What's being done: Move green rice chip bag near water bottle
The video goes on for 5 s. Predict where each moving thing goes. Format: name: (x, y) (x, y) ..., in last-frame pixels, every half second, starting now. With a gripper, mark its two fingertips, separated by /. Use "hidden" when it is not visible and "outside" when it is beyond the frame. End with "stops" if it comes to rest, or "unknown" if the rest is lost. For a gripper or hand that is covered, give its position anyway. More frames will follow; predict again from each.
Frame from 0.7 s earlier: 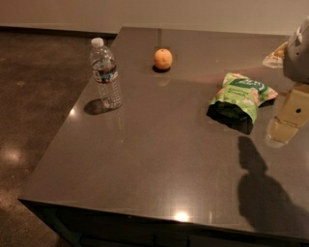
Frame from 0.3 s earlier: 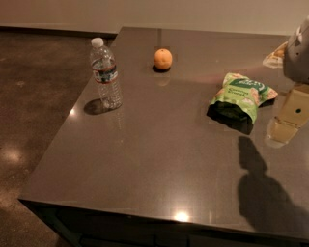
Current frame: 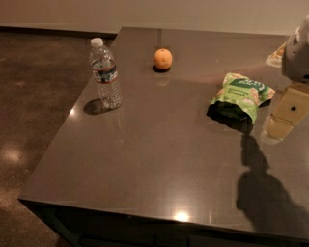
green rice chip bag: (242, 96) (242, 96) (242, 96) (242, 96) (242, 96) (242, 96) (232, 95) (217, 92) (203, 89) (187, 90) (178, 92)
robot gripper: (268, 140)/(268, 62) (251, 130)/(275, 69) (240, 124)/(276, 76) (232, 121)/(273, 82) (225, 121)/(266, 85) (218, 121)/(259, 89) (211, 116)/(244, 90) (203, 109)/(226, 91) (196, 101)/(207, 91) (180, 103)/(192, 92) (172, 105)/(183, 94)

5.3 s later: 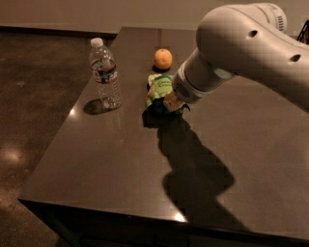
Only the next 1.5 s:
green rice chip bag: (171, 94) (163, 96) (158, 97) (154, 97)
robot gripper: (166, 106)/(177, 96) (158, 108)/(169, 98) (150, 114)/(169, 97) (144, 119)/(172, 95)

